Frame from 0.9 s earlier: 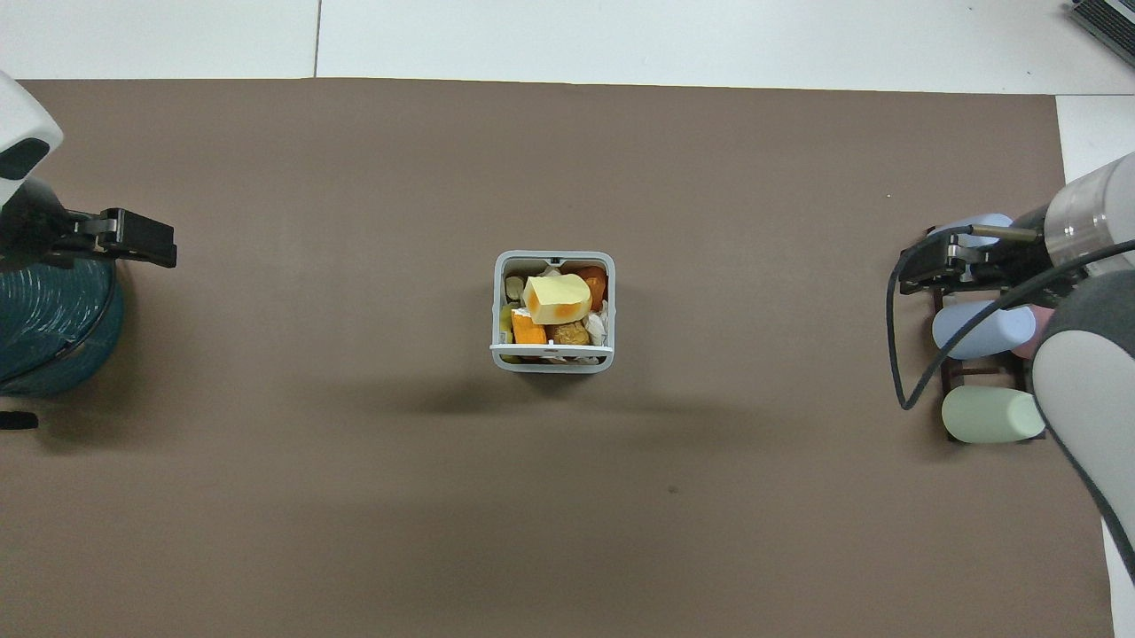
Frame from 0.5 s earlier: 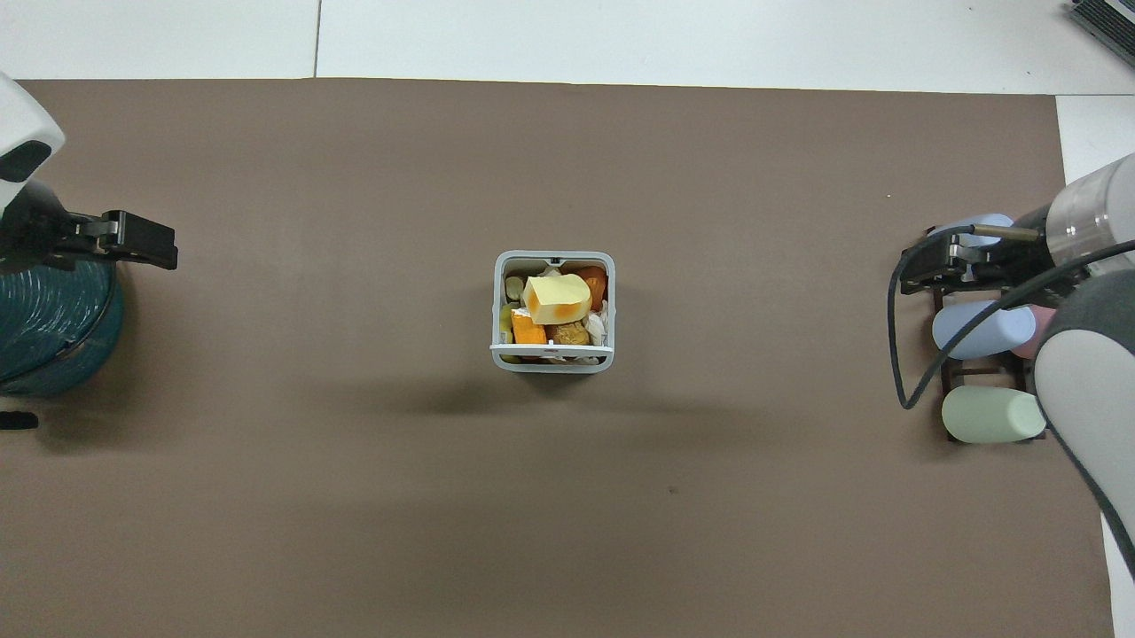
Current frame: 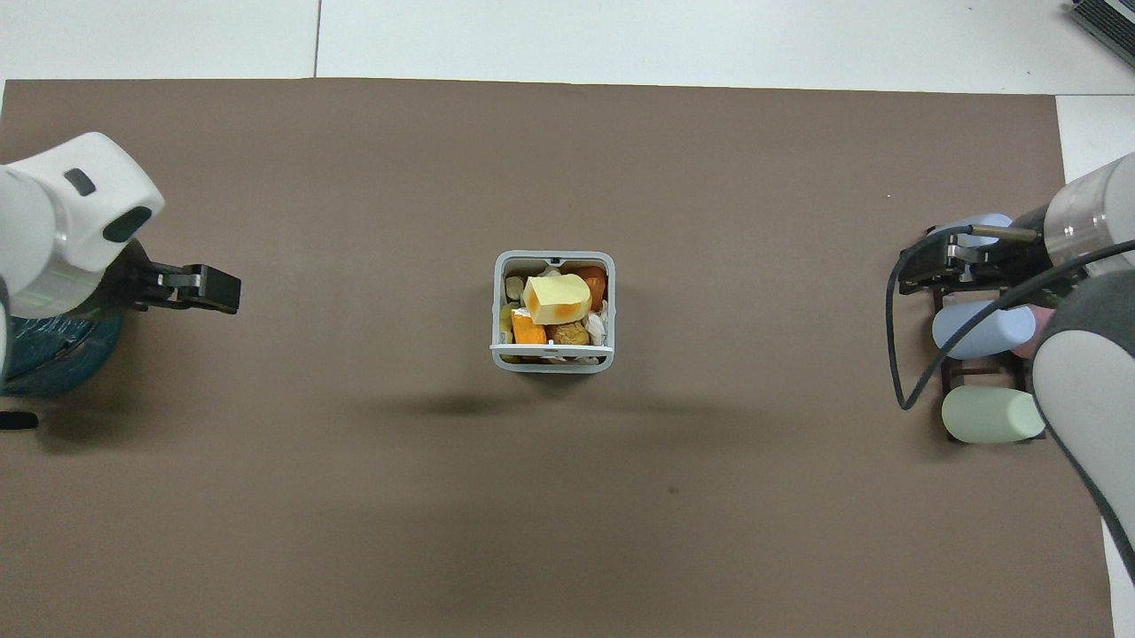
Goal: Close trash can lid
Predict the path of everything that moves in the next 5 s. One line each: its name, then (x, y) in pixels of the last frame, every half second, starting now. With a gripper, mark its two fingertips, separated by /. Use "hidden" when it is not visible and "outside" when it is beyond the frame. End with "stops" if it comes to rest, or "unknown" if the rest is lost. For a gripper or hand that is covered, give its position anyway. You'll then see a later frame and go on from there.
white trash can lid: (553, 353) (553, 353) (553, 353) (553, 353) (553, 327) (553, 312) stops
robot's left gripper: (227, 302)/(143, 300) (329, 371)/(310, 371) (446, 427)/(445, 427) (519, 384)/(518, 384) (540, 310)/(539, 311) (533, 262)/(532, 263) (533, 265)/(532, 265) (533, 262)/(532, 263) (533, 259)/(532, 260) (436, 202)/(435, 203) (242, 193)/(241, 194)

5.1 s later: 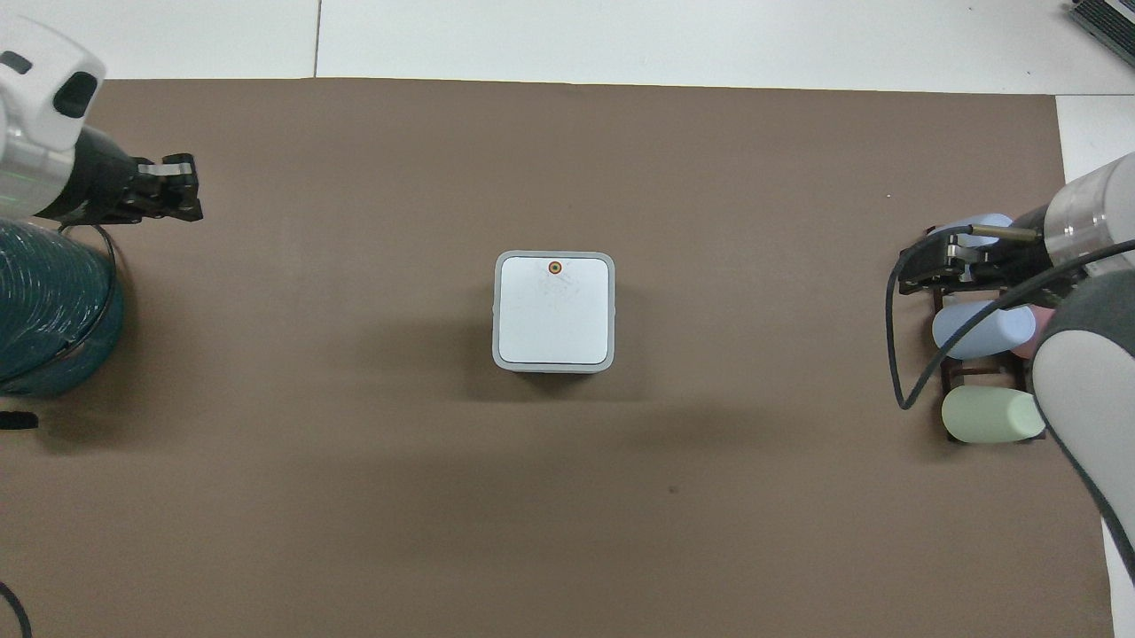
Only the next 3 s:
robot's left gripper: (186, 207)/(185, 207) (86, 247)/(85, 247) (116, 244)/(63, 243) (129, 237)/(33, 236) stops

